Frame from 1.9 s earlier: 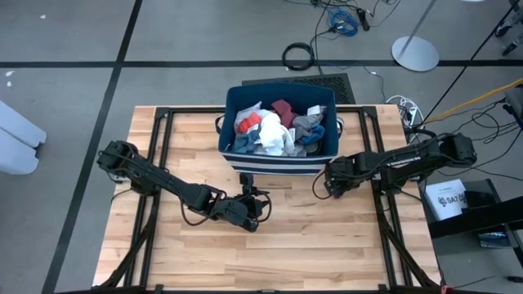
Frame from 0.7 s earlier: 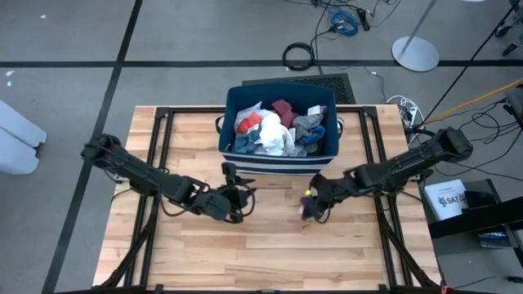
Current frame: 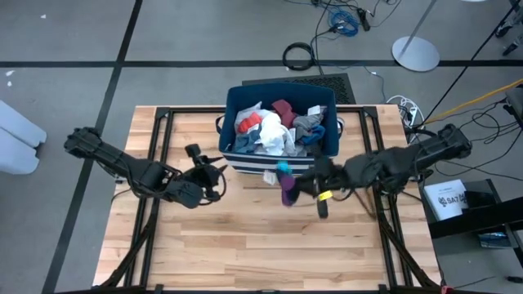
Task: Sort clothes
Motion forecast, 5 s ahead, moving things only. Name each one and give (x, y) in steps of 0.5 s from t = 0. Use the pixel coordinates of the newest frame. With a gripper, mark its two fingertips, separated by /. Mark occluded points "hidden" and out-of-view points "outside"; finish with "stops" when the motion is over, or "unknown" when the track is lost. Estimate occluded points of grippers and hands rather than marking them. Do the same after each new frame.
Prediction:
purple and teal sock: (285, 183) (290, 114) (299, 102) (298, 109) (296, 114) stops
robot's left gripper: (225, 157)/(228, 165) (211, 151)/(214, 159) (212, 157)/(215, 166) (209, 158)/(212, 166) (203, 158)/(204, 166) (202, 161)/(204, 169) (205, 169)/(205, 178) (201, 170)/(200, 178) (206, 171)/(204, 179) (206, 180)/(204, 188) (208, 171)/(207, 179)
robot's right gripper: (286, 189)/(286, 188) (290, 121)/(290, 120) (299, 104)/(299, 103) (298, 116)/(301, 113) (297, 116)/(308, 107) (309, 121)/(318, 110) (317, 164)/(319, 150) (333, 184)/(329, 170) (335, 192)/(330, 179) (334, 199)/(328, 185) (331, 201)/(325, 186)

